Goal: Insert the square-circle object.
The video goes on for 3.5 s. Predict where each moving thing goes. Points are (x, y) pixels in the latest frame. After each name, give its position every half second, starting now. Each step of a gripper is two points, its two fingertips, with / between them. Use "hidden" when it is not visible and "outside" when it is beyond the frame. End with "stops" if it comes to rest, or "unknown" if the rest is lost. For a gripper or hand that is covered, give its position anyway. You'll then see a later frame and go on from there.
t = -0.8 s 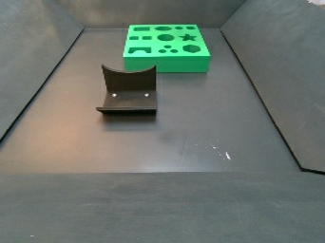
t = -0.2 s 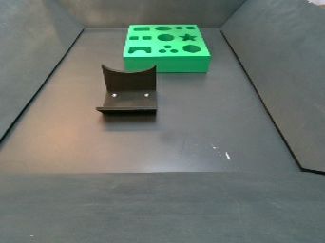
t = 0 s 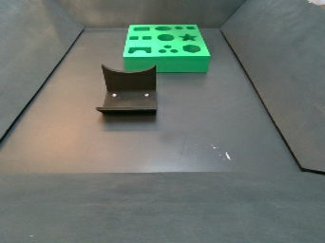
red square-circle peg: hidden (179, 2) (180, 5) (183, 7) (185, 8) (186, 11) (184, 13) (186, 23)
robot gripper: outside outside outside outside (184, 2)/(186, 0) (184, 7)/(187, 5) (182, 10)/(185, 8) (184, 21)/(187, 19)

